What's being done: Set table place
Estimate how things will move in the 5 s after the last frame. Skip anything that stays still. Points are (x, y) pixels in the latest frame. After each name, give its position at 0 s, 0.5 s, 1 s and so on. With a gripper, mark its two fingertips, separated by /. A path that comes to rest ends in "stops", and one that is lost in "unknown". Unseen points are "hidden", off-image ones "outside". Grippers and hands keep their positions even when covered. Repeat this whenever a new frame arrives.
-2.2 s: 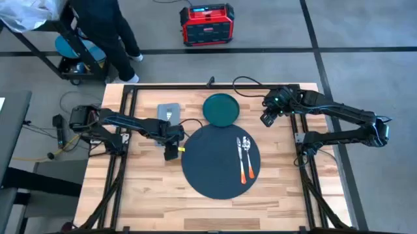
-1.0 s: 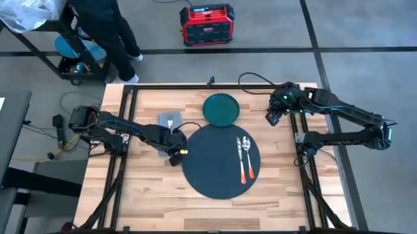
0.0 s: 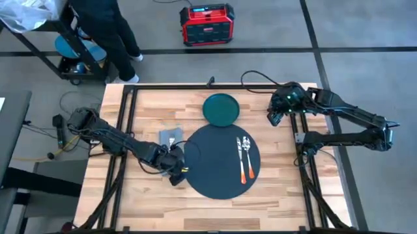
gray cloth napkin: (172, 152) (173, 157) (173, 162) stops
fork with orange handle: (170, 152) (170, 156) (171, 160) stops
dark green plate: (221, 110) (221, 110) (221, 110) (221, 110) (221, 110) (221, 110) (221, 110) (221, 110) (222, 108) (218, 105) (218, 133)
left gripper: (175, 164)/(171, 166) (175, 169)/(172, 171) (176, 174)/(172, 175) (183, 165)/(178, 165) (194, 145)/(187, 144) (206, 126)/(195, 123) (223, 122)/(212, 119) (224, 125)/(214, 122) (221, 124)/(217, 122) (219, 120)/(216, 120) (219, 147)/(216, 146)
right gripper: (268, 110)/(274, 114) (267, 111)/(273, 115) (267, 112)/(273, 115) (268, 113)/(274, 115) (270, 115)/(276, 115) (273, 117)/(279, 114) stops

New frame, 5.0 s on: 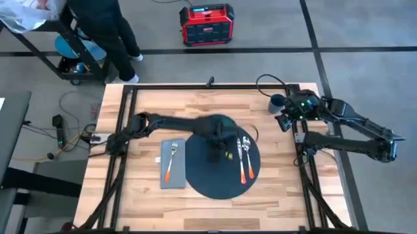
dark green plate: (218, 133) (218, 155) (215, 158) stops
left gripper: (219, 147)/(216, 146) (220, 172)/(217, 170) (218, 175)/(215, 174) (220, 174)/(211, 171) (215, 164)/(205, 161) (195, 154)/(185, 151) (177, 147)/(167, 147) (176, 148)/(166, 147) (175, 144)/(166, 144) (179, 133)/(170, 134) (191, 122)/(184, 127)
right gripper: (274, 117)/(280, 113) (275, 118)/(281, 113) (275, 118)/(281, 113) (275, 119)/(281, 113) (275, 120)/(281, 114) (274, 121)/(280, 114) (274, 121)/(280, 114) (274, 120)/(280, 114) (272, 119)/(278, 113) (274, 116)/(278, 108) (275, 109)/(277, 99)

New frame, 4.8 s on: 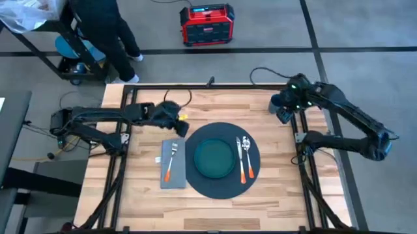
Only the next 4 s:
blue-gray cup: (276, 104) (276, 104) hidden hidden hidden hidden (257, 122) stops
left gripper: (184, 122)/(176, 126) (203, 122)/(195, 129) (210, 126)/(204, 135) (210, 127)/(205, 135) (209, 128)/(204, 137) (208, 129)/(204, 137) (203, 132)/(201, 138) (193, 145)/(192, 148) (177, 149)/(176, 150)
right gripper: (276, 110)/(278, 101) (274, 106)/(276, 96) (272, 105)/(274, 100) (264, 115)/(265, 111) (256, 121)/(258, 116) (255, 123)/(257, 115) (259, 122)/(258, 115) (270, 124)/(270, 118) (257, 140)/(256, 135)

